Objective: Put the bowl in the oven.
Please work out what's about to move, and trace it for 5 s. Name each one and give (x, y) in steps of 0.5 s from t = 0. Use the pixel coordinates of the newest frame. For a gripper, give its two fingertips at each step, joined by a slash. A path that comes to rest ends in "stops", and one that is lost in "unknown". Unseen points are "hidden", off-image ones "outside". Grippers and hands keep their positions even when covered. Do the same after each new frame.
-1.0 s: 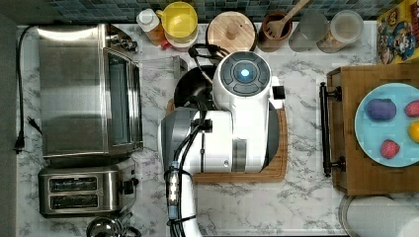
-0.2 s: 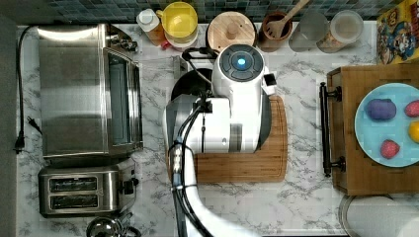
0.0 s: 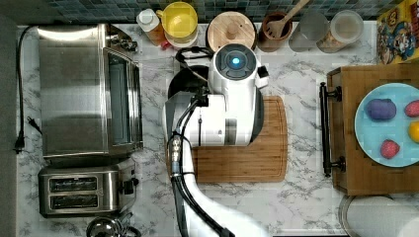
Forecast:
black bowl: (192, 89) (171, 90) (151, 94) (140, 95) (130, 94) hidden hidden hidden hidden hidden hidden
gripper: (223, 104)/(217, 102) (203, 97)/(197, 96) (191, 98)/(186, 98) (174, 103)/(169, 103) (162, 99)/(157, 100) (145, 99)/(140, 99) (139, 94)/(134, 93) (125, 97)/(120, 96) (132, 96)/(127, 95) (130, 98)/(124, 97) (137, 102)/(121, 98)

